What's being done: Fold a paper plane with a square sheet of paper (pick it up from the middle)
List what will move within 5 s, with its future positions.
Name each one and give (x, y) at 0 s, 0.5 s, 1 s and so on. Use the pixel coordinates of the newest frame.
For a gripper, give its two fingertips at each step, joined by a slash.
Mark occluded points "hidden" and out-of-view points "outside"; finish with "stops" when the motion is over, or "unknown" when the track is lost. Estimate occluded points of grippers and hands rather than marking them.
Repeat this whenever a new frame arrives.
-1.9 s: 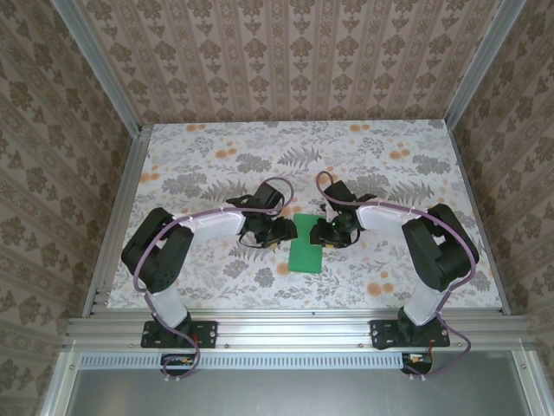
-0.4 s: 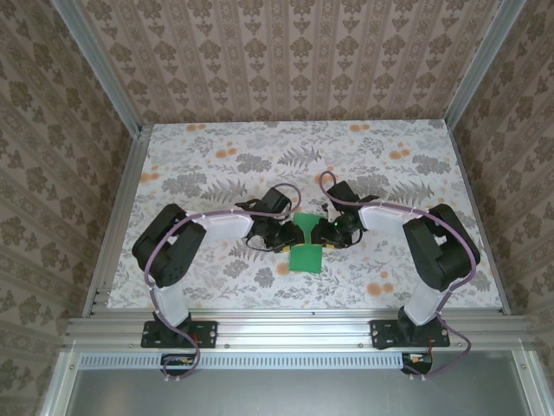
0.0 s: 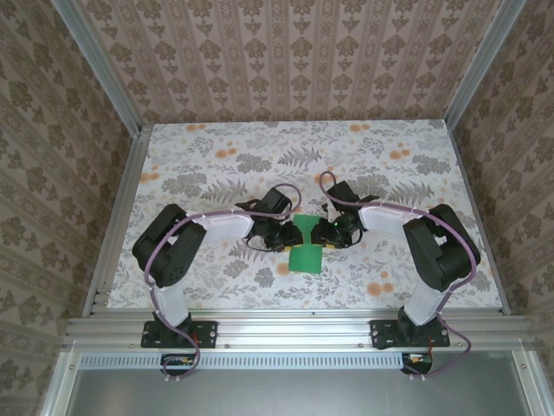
green folded paper: (306, 244) (307, 243) (307, 243) (293, 243) stops
robot's left gripper: (294, 247)/(300, 244) (293, 245)/(299, 243) (297, 241)/(297, 241) (285, 239)/(285, 239) (286, 239)/(286, 239) (286, 239)/(286, 239) (286, 239)/(286, 239) (285, 240)/(286, 240) (283, 241)/(286, 240) (277, 239)/(287, 235) (256, 234)/(269, 228)
robot's right gripper: (313, 243)/(323, 246) (313, 243)/(323, 246) (312, 241)/(323, 243) (307, 247)/(319, 245) (280, 271)/(293, 260) (273, 263)/(284, 253) (280, 259)/(286, 253) (283, 253)/(283, 253) (285, 253)/(285, 252) (288, 254)/(288, 254) (286, 248)/(286, 247)

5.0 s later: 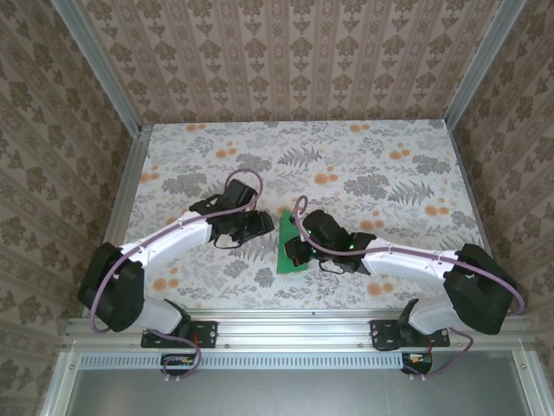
green folded paper: (293, 242) (290, 241) (289, 245) (289, 245) (292, 244) (293, 242) (293, 242) (293, 242) (293, 242) (286, 244) (282, 245)
robot's left gripper: (256, 234)/(269, 228) (256, 240)/(263, 236) (262, 250)/(271, 246) (268, 248)/(279, 239) (281, 239)/(284, 237) (284, 235)/(284, 235) (284, 235)/(285, 235) (284, 235)/(284, 235) (280, 238)/(286, 233) (230, 236)/(249, 219) (230, 251)/(237, 246)
robot's right gripper: (285, 247)/(286, 247) (283, 243)/(283, 243) (281, 251)/(282, 251) (281, 253)/(281, 252) (286, 254)/(286, 254) (287, 255)/(297, 246) (280, 267)/(289, 251) (284, 255)/(287, 250) (285, 253)/(286, 253) (270, 253)/(270, 253) (261, 251)/(262, 251)

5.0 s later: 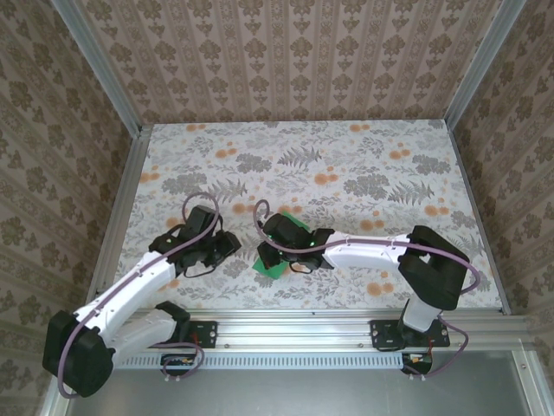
robot's left gripper: (230, 251)/(236, 245) (254, 257)/(256, 256) (267, 259)/(268, 259) (268, 265)/(269, 265) stops
robot's right gripper: (261, 251)/(261, 251) (273, 260)/(273, 260) (275, 258)/(276, 258) (276, 258)/(276, 258) (276, 256)/(276, 256) (278, 252)/(278, 252) (287, 252)/(287, 252) (289, 249)/(290, 249) (292, 249)/(293, 249) (294, 246)/(295, 246) (299, 252)/(299, 252)

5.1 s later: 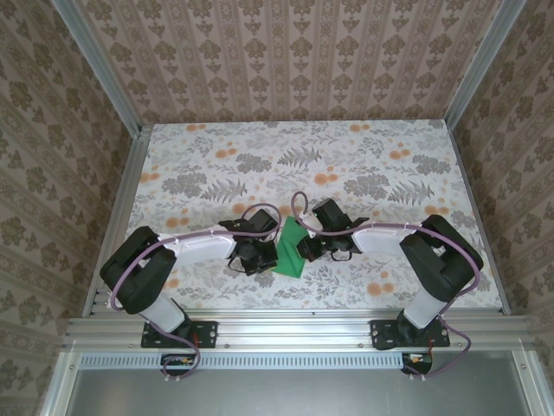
robot's left gripper: (270, 266)/(270, 266) (270, 266)/(270, 266) (269, 266)/(269, 266) (274, 254)/(275, 254) (271, 262)/(271, 262) (271, 263)/(271, 263) (278, 267)/(278, 267) (282, 268)/(282, 268) (272, 261)/(273, 261) stops
robot's right gripper: (298, 251)/(299, 250) (296, 248)/(297, 247) (297, 251)/(298, 251) (293, 251)/(294, 251) (284, 252)/(285, 252) (287, 257)/(287, 256) (287, 256)/(287, 256) (287, 254)/(288, 254) (287, 250)/(287, 250) stops

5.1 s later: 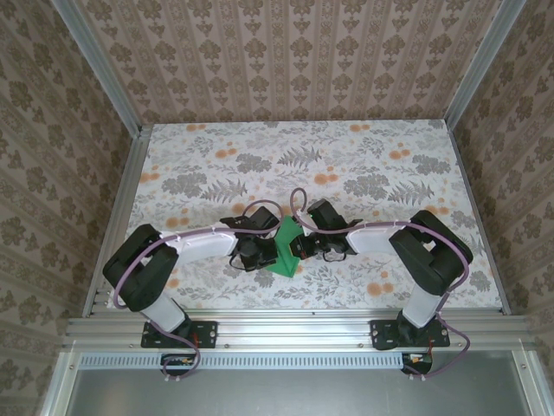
robot's left gripper: (269, 263)/(269, 263) (268, 264)/(268, 263) (268, 264)/(269, 264) (269, 264)/(269, 264) (269, 262)/(269, 262) (269, 264)/(269, 264) (269, 263)/(269, 263) (271, 235)/(271, 235) (279, 239)/(279, 239) (279, 244)/(280, 244) (280, 245)/(281, 245)
robot's right gripper: (291, 250)/(291, 249) (292, 250)/(292, 250) (293, 249)/(293, 248) (293, 248)/(293, 248) (291, 249)/(292, 249) (290, 249)/(291, 248) (291, 249)/(291, 249) (290, 249)/(291, 249) (290, 249)/(291, 248) (290, 248)/(291, 248) (292, 239)/(299, 238)

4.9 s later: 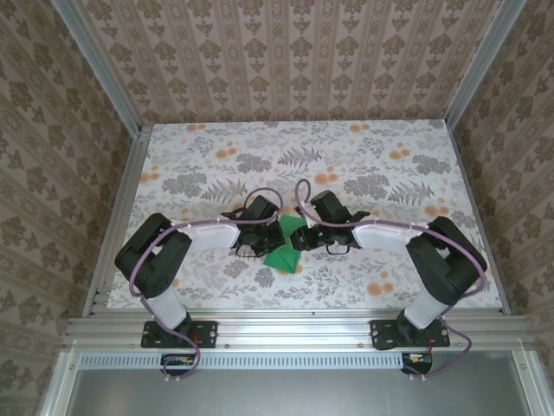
robot's right gripper: (291, 243)/(297, 241) (287, 257)/(289, 256) (290, 266)/(292, 267) (289, 265)/(292, 265) (288, 270)/(291, 269) (290, 272)/(294, 271) (283, 262)/(286, 261) (289, 268)/(293, 268) (291, 270)/(294, 270) (289, 270)/(293, 270) (296, 273)/(300, 272)

